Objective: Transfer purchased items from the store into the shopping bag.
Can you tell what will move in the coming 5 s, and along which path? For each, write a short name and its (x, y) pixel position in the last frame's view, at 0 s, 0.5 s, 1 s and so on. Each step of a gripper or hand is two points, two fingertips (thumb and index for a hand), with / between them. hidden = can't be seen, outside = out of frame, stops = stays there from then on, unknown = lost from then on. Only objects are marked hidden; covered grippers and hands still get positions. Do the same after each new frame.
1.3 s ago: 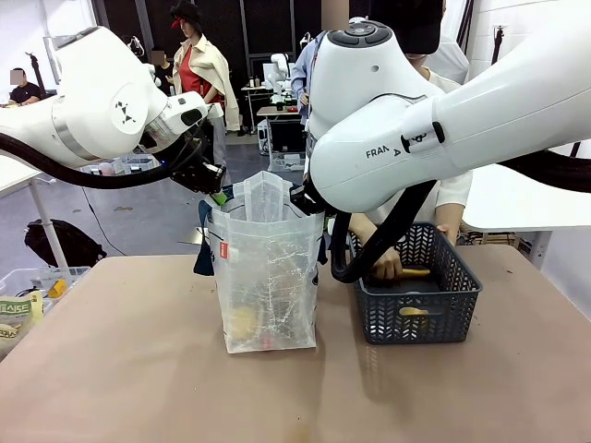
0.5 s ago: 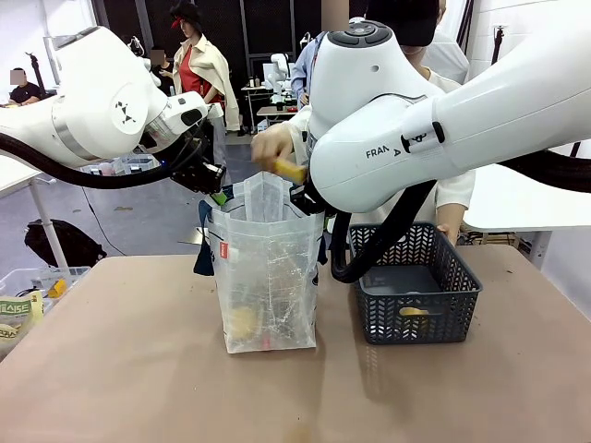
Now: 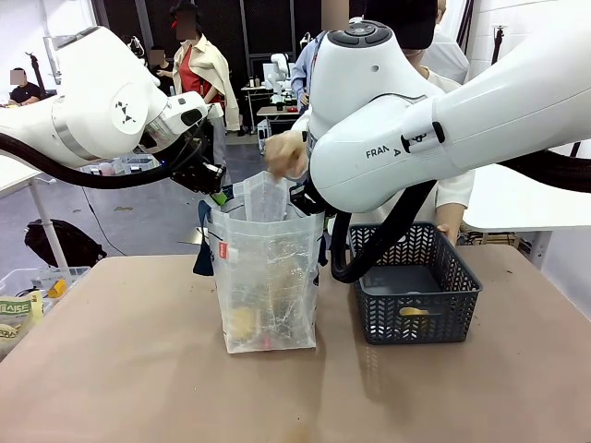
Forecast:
translucent white shopping bag: (265, 265) (265, 265) (265, 265) (265, 265) (265, 265) (265, 265) (265, 265) (265, 265) (266, 268) (265, 274) (265, 278)
dark gray plastic basket: (414, 284) (414, 284) (414, 284) (414, 284) (414, 284) (414, 284) (414, 284) (414, 284) (414, 284) (414, 284) (406, 251)
small yellow and white container: (414, 308) (415, 308) (416, 308) (417, 308) (418, 304) hidden (272, 210) (248, 314) (248, 314) hidden hidden
hand on the left: (287, 172)/(276, 179) (328, 214)/(319, 223) (368, 257)/(362, 268) (409, 299)/(404, 312) (414, 293)/(407, 309) outside (276, 171)/(261, 181) (267, 169)/(250, 178) (337, 228)/(331, 239) (349, 246)/(352, 273) (348, 226)/(352, 247)
hand on the right: (438, 227)/(452, 248) (438, 227)/(452, 248) (438, 227)/(452, 248) (438, 227)/(452, 248) (438, 227)/(452, 248) (438, 227)/(452, 248) (438, 227)/(452, 248) (438, 227)/(452, 248) (437, 227)/(450, 247) (430, 224)/(441, 243) (422, 200)/(437, 218)
robot's left gripper: (223, 202)/(223, 202) (223, 202)/(223, 202) (223, 202)/(223, 202) (223, 202)/(223, 202) (223, 202)/(223, 202) (223, 202)/(223, 202) (223, 202)/(223, 202) (223, 202)/(223, 202) (240, 204)/(239, 204) (252, 208)/(251, 208) (263, 205)/(258, 208)
robot's right gripper: (321, 224)/(320, 224) (321, 224)/(320, 224) (321, 224)/(320, 224) (321, 224)/(320, 224) (321, 224)/(320, 224) (321, 224)/(320, 224) (321, 224)/(320, 224) (321, 224)/(320, 224) (312, 225)/(311, 226) (282, 232)/(281, 233) (266, 238)/(266, 238)

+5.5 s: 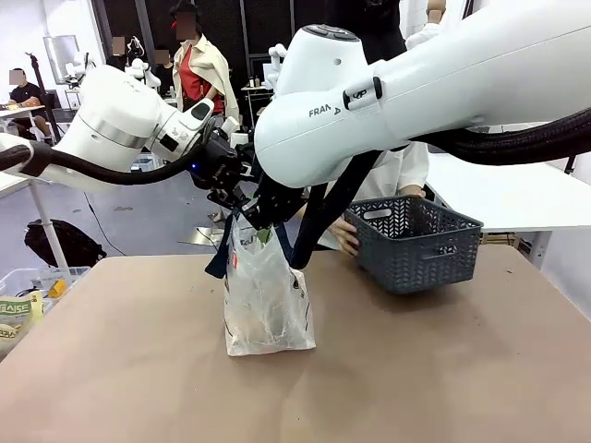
translucent white shopping bag: (265, 279) (264, 279) (264, 279) (264, 279) (264, 279) (264, 279) (264, 279) (264, 279) (264, 279) (264, 278) (214, 248)
dark gray plastic basket: (414, 243) (443, 234) (471, 195) (488, 174) (516, 180) (521, 180) (525, 180) stops
hand on the left: (351, 221)/(357, 232) (381, 203)/(399, 227) (422, 173)/(442, 191) (452, 160)/(476, 174) (495, 164)/(516, 177) (502, 169)/(520, 183) (510, 174)/(525, 189) (503, 182)/(519, 194) stops
hand on the right: (406, 192)/(425, 197) (422, 187)/(437, 188) (434, 166)/(449, 163) (440, 155)/(455, 159) (463, 163)/(477, 167) (469, 161)/(479, 168) (475, 158)/(482, 170) (471, 162)/(481, 173) (471, 163)/(480, 173) (471, 163)/(480, 174) (468, 156)/(475, 165)
robot's left gripper: (279, 194)/(264, 211) (278, 195)/(256, 215) (274, 205)/(259, 213) (268, 211)/(266, 212) (267, 213)/(266, 213) (268, 214)/(266, 215) (267, 215)/(266, 215) (266, 215)/(265, 215) (267, 215)/(266, 216) (267, 215)/(266, 215) (212, 177)/(210, 177)
robot's right gripper: (261, 238)/(261, 238) (251, 241)/(250, 241) (252, 240)/(251, 240) (253, 239)/(252, 240) (256, 238)/(251, 240) (266, 219)/(239, 225) (341, 151)/(297, 157) (526, 108)/(473, 115) outside/(576, 158) outside/(582, 167) outside/(582, 166)

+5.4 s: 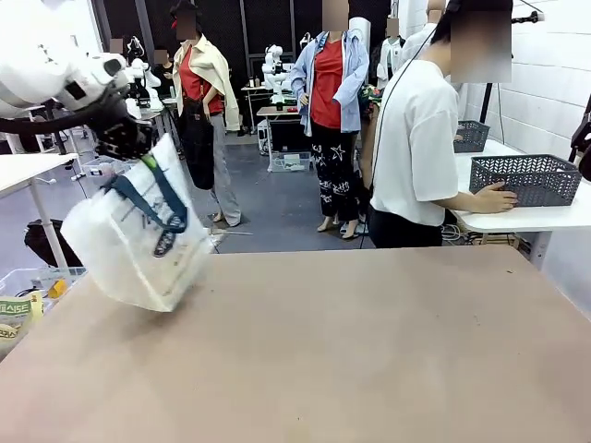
translucent white shopping bag: (140, 231) (137, 231) (98, 236) (99, 242) (90, 249) (85, 251) (91, 253) stops
dark gray plastic basket: (464, 137) (464, 137) (473, 130) (486, 133) (492, 159) (496, 162) stops
hand on the right: (457, 138)/(463, 138) outside (461, 119)/(464, 130) (472, 120)/(475, 131) (481, 140)/(485, 150) (483, 148)/(490, 154) (467, 155)/(473, 155) (454, 166)/(459, 166) (450, 177)/(454, 183) stops
robot's left gripper: (152, 166)/(150, 167) (125, 165)/(123, 165) (101, 170)/(100, 170) (95, 179)/(94, 180) (91, 182)/(89, 182) (84, 189)/(82, 190) (92, 176)/(72, 180) (126, 126)/(88, 135) (211, 163)/(174, 169) (244, 200)/(209, 206) (244, 201)/(209, 207)

